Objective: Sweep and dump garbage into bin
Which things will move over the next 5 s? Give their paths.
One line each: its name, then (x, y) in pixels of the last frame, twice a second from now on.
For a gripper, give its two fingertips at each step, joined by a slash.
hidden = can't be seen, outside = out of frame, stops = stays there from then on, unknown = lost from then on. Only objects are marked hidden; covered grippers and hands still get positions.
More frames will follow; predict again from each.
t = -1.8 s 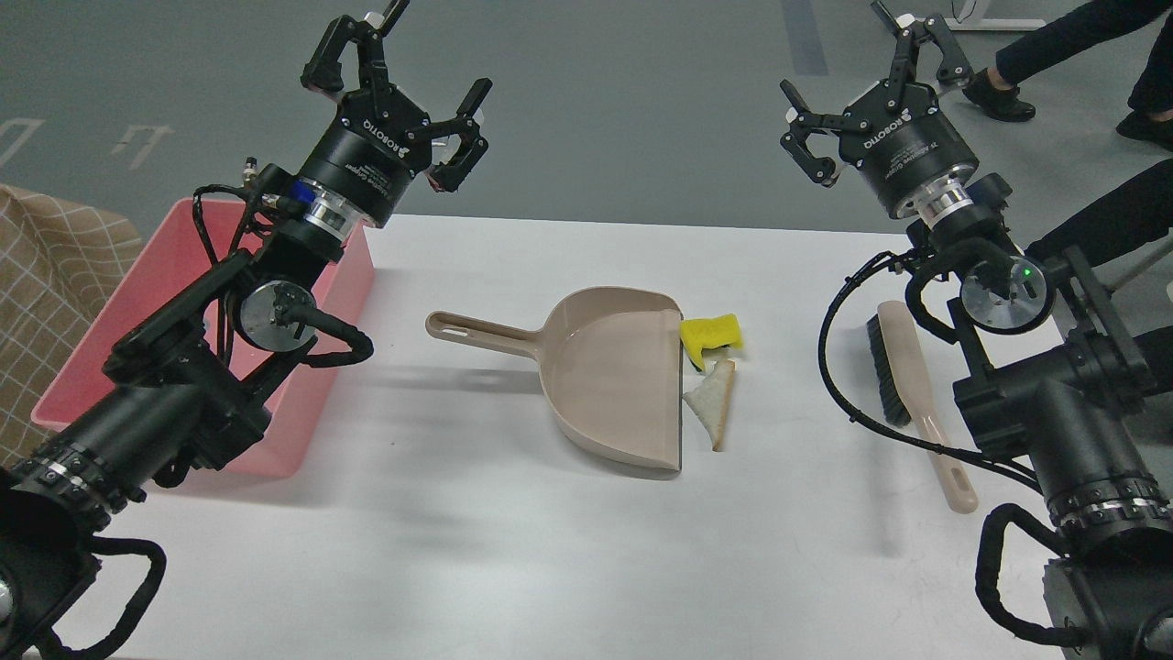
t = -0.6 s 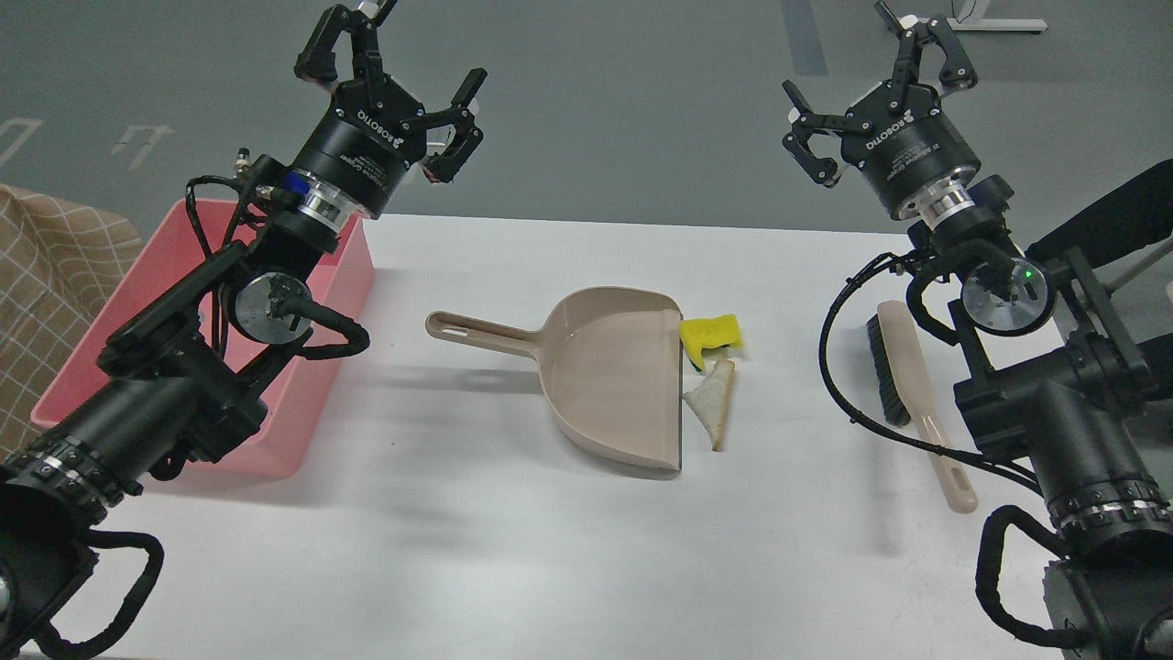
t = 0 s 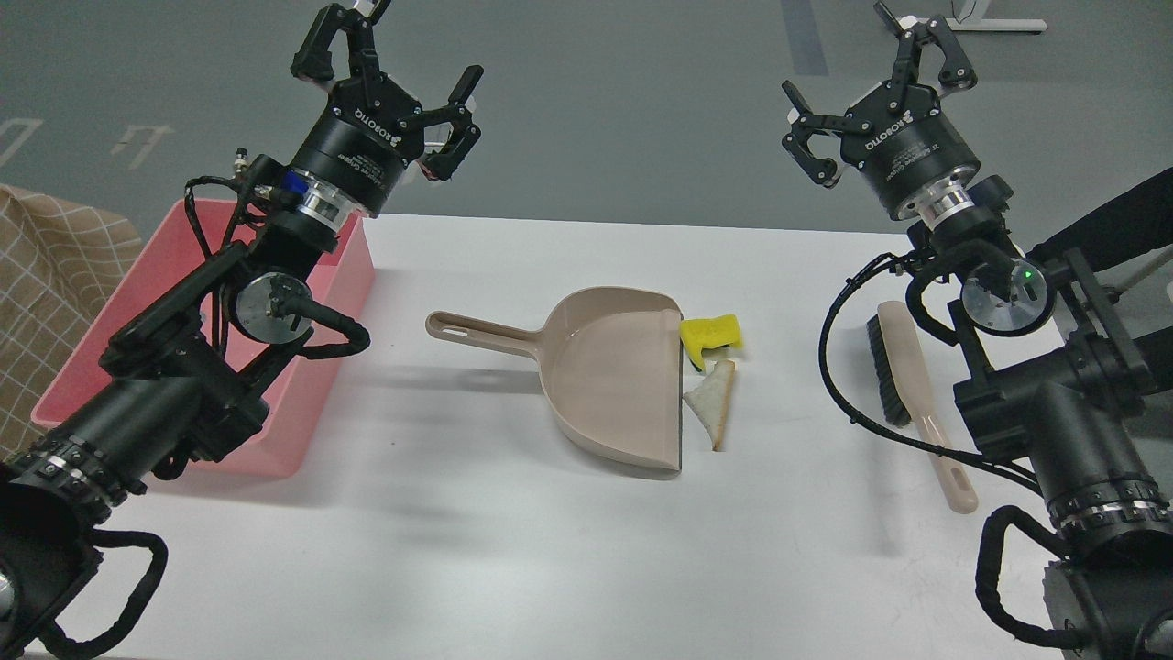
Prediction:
robot's left gripper: outside/(477, 64) outside/(485, 65) outside/(485, 65) outside/(489, 71) (452, 94)/(475, 164) (446, 233)/(453, 283) (489, 341)/(482, 383) (493, 335)/(478, 374) (483, 308)/(464, 346) (484, 303)/(466, 337) (495, 308)/(479, 337)
robot's right gripper: (881, 6)/(794, 77) (880, 6)/(794, 77) (881, 6)/(794, 77) (882, 4)/(794, 76) (880, 11)/(794, 82) (878, 19)/(793, 89) (877, 22)/(792, 91) (877, 26)/(792, 95) stops

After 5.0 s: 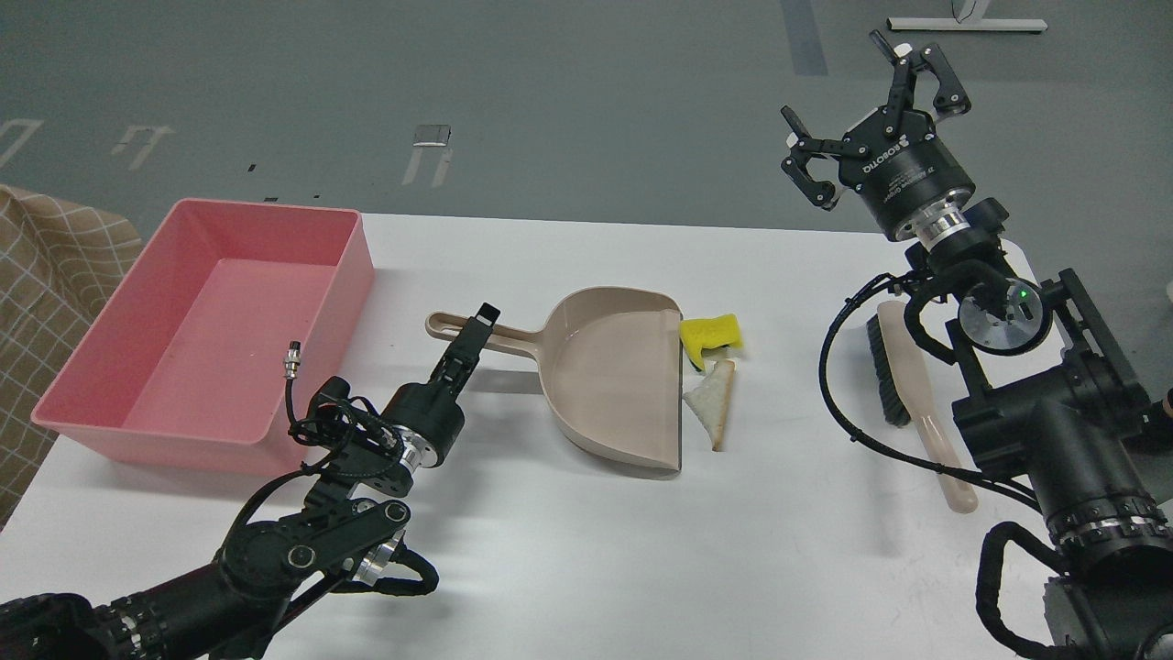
robot's left gripper: (495, 308)/(480, 337) (496, 310)/(483, 335) (501, 316)/(488, 339) (496, 313)/(484, 333) (491, 317)/(486, 326) (486, 322)/(486, 322) (509, 330)/(509, 330) (491, 318)/(491, 318) (489, 310)/(489, 310) stops
robot's right gripper: (876, 34)/(792, 102) (876, 34)/(792, 103) (876, 34)/(792, 102) (876, 35)/(792, 103) (877, 35)/(793, 103) (877, 34)/(793, 102) (830, 44)/(761, 123) (832, 59)/(815, 149) (880, 224)/(928, 274) (929, 316)/(1000, 341) (919, 405)/(993, 419)

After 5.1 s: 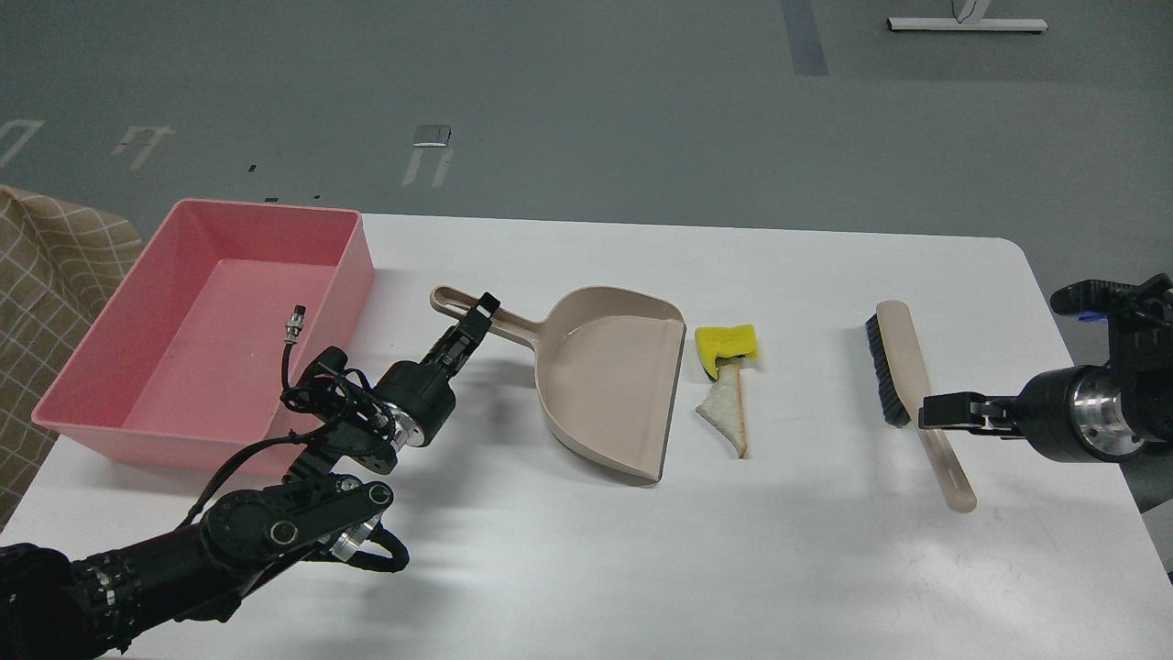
beige hand brush with black bristles: (913, 394) (913, 394) (913, 394) (909, 394) (891, 378) (830, 393) (784, 394) (720, 344) (657, 294) (675, 237) (759, 195)
yellow sponge: (726, 346) (726, 346) (726, 346) (726, 346) (726, 346) (726, 346) (715, 346) (666, 344) (616, 341) stops
triangular bread slice: (726, 407) (726, 407) (726, 407) (726, 407) (726, 407) (726, 407) (719, 406) (682, 401) (645, 397) stops
robot's right gripper: (921, 421)/(995, 434) (914, 433)/(980, 443) (905, 438)/(959, 446) (918, 449)/(933, 451) (916, 437)/(916, 437) (852, 451)/(852, 451) (799, 468)/(799, 468) (699, 438)/(699, 438) (660, 365)/(660, 365) (681, 298)/(681, 298) (747, 263)/(747, 264)

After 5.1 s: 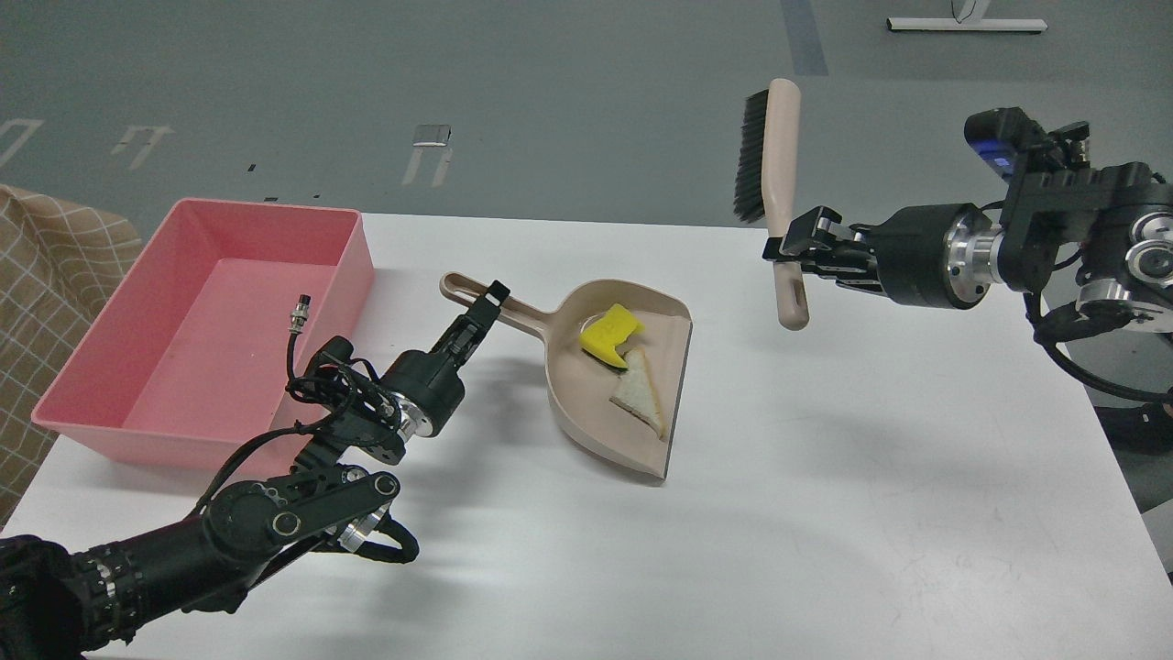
beige dustpan: (601, 361) (592, 352) (583, 326) (563, 290) (523, 253) (430, 215) (323, 191) (233, 187) (164, 202) (120, 229) (110, 219)
beige hand brush with black bristles: (775, 189) (839, 183) (850, 192) (863, 201) (869, 211) (863, 222) (860, 225) (854, 231) stops
yellow sponge: (610, 334) (603, 325) (594, 298) (575, 265) (536, 230) (450, 193) (350, 169) (279, 166) (238, 189) (225, 225) (321, 273)
triangular bread slice: (640, 392) (627, 385) (624, 356) (609, 320) (572, 283) (483, 248) (379, 229) (300, 227) (242, 245) (214, 280) (285, 328)
robot's left gripper: (502, 292)/(502, 292) (496, 271)/(496, 271) (476, 257)/(476, 257) (454, 222)/(454, 222) (399, 189)/(399, 189) (302, 147)/(302, 147) (186, 112)/(186, 112) (80, 96)/(80, 96) outside outside outside
robot's right gripper: (765, 258)/(766, 259) (835, 251)/(835, 251) (842, 260)/(842, 260) (859, 268)/(859, 268) (864, 275)/(864, 275) (860, 285)/(860, 285) (855, 288)/(856, 288) (851, 292)/(852, 292) (847, 298)/(847, 298) stops

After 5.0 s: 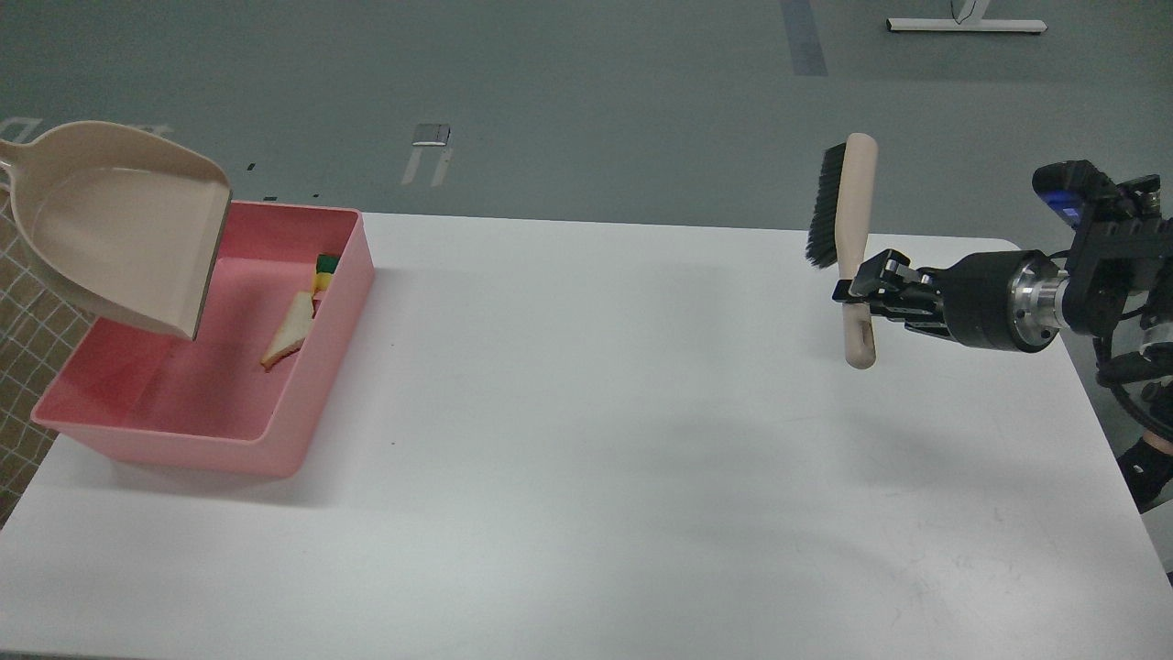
beige dustpan: (110, 218) (163, 134) (340, 158) (477, 231) (594, 311) (617, 368) (607, 367) (605, 370) stops
beige hand brush with black bristles: (849, 236) (836, 238) (832, 236) (832, 236) (832, 236) (823, 251) (832, 316) (841, 349) (852, 368) stops
robot's left gripper: outside outside (162, 49)/(162, 49) (350, 162)/(350, 162) (464, 240)/(464, 240) (510, 284)/(510, 284) (497, 281)/(497, 281) (499, 289)/(499, 289) (501, 293)/(501, 293) (507, 297)/(507, 297) (509, 289)/(500, 312)
robot's right gripper: (844, 298)/(844, 298) (835, 301)/(835, 301) (828, 298)/(829, 298) (830, 296)/(831, 297) (829, 299)/(830, 300) (822, 307)/(823, 308) (833, 371)/(835, 372) (843, 403)/(848, 406) (850, 419)/(857, 423) (850, 422)/(865, 429) (842, 413)/(877, 430)

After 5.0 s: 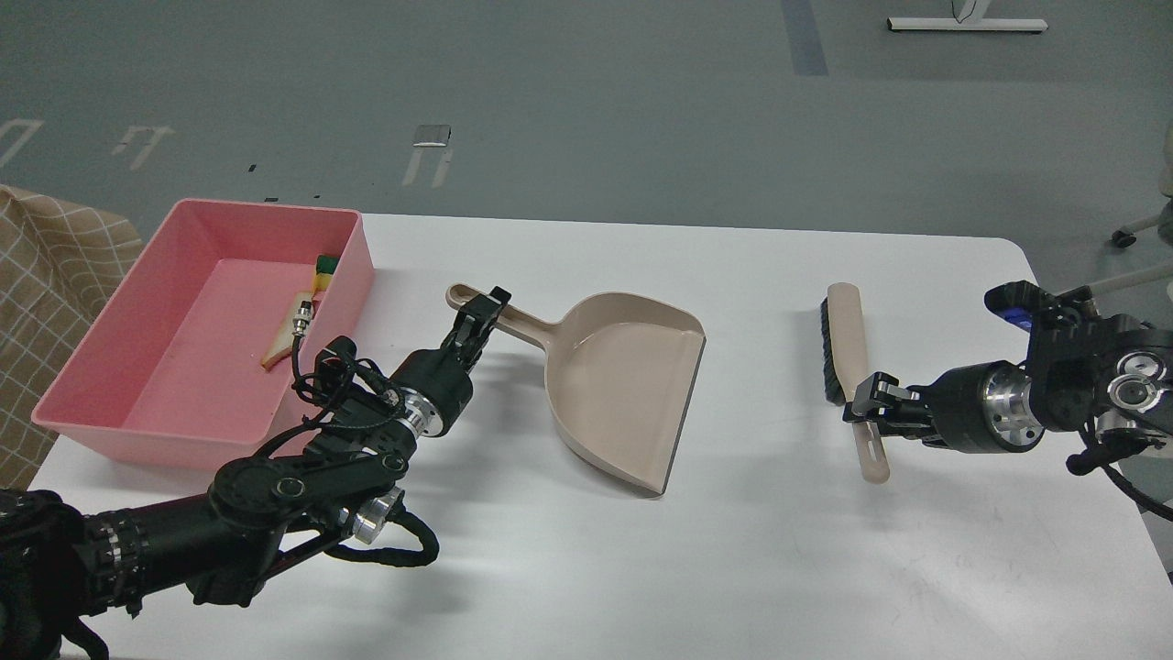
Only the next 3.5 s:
robot's left gripper: (509, 289)/(500, 314) (524, 284)/(508, 332) (529, 301)/(514, 349) (514, 312)/(503, 363) (476, 296)/(468, 350) (427, 180)/(423, 239) outside/(419, 5) outside
robot's right gripper: (842, 412)/(878, 431) (834, 406)/(897, 437) (865, 381)/(931, 412) (872, 361)/(939, 391) (863, 307)/(931, 335) (831, 205)/(888, 247) outside outside

